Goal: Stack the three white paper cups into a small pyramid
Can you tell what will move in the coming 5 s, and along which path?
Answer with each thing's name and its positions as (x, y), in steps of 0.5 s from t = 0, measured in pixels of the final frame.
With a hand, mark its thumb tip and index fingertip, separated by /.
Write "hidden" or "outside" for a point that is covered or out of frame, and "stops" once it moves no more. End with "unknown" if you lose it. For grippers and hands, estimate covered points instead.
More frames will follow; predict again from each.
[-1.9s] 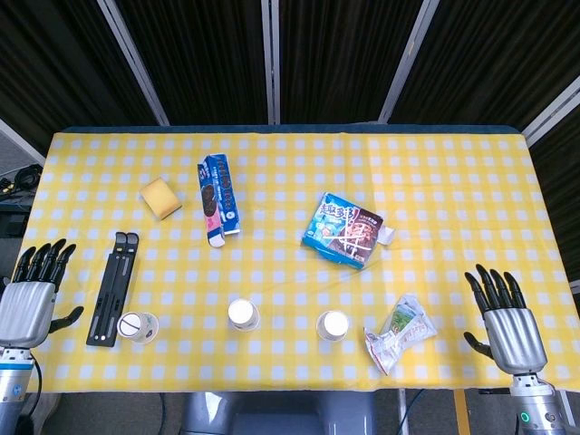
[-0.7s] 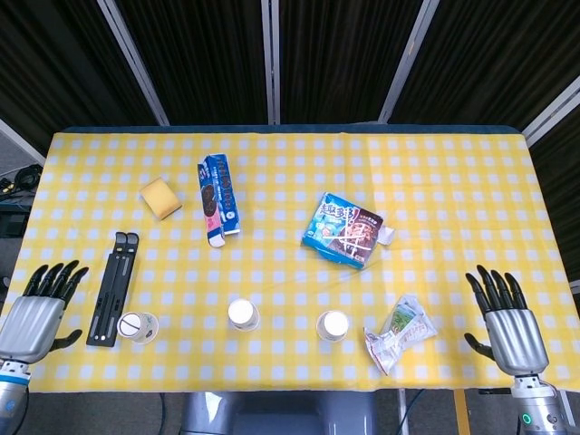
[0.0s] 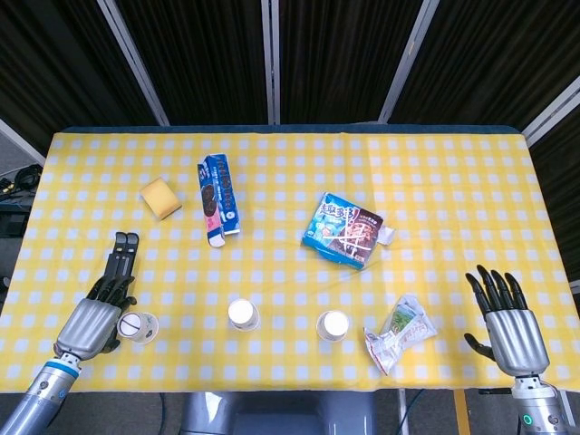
white paper cup with black line: (138, 327) (138, 327) (140, 326) (148, 317) (185, 311) (212, 310) (222, 312) stops
left robot hand: (118, 343)/(135, 302) (121, 338)/(136, 307) (125, 337)/(137, 308) (131, 330)/(142, 301) (168, 322)/(180, 294) (196, 320)/(209, 291) (208, 321)/(222, 290) (200, 322)/(222, 268) (147, 322)/(160, 265) (102, 338)/(120, 260) (115, 328)/(125, 265)
right robot hand: (466, 334)/(467, 274) (463, 336)/(463, 275) (462, 337)/(460, 277) (463, 336)/(463, 276) (463, 336)/(463, 275) (464, 336)/(464, 275) (465, 335)/(466, 275) (465, 335)/(467, 275) (459, 335)/(460, 275) (389, 326)/(376, 269) (338, 328)/(317, 278)

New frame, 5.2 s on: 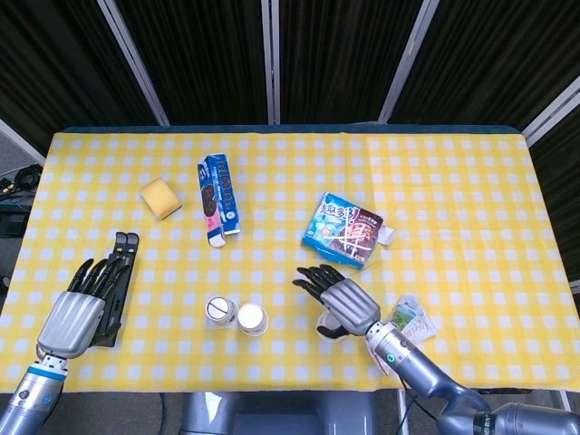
white paper cup: (333, 325) (333, 325) (333, 325) (331, 324) (319, 317) (283, 308) (249, 308) (237, 308) (232, 315) stops
left robot hand: (120, 324)/(128, 266) (121, 324)/(130, 266) (123, 324)/(134, 267) (123, 324)/(135, 267) (123, 324)/(135, 267) (122, 324)/(132, 267) (121, 323)/(130, 266) (120, 323)/(129, 265) (105, 332)/(128, 265) stops
right robot hand: (318, 328)/(293, 282) (329, 330)/(306, 289) (342, 335)/(320, 296) (340, 337)/(323, 303) (326, 328)/(313, 302) (291, 319)/(277, 292) (257, 318)/(240, 292) (244, 319)/(228, 292) (238, 328)/(220, 302) (244, 328)/(215, 287) (300, 304)/(273, 257)

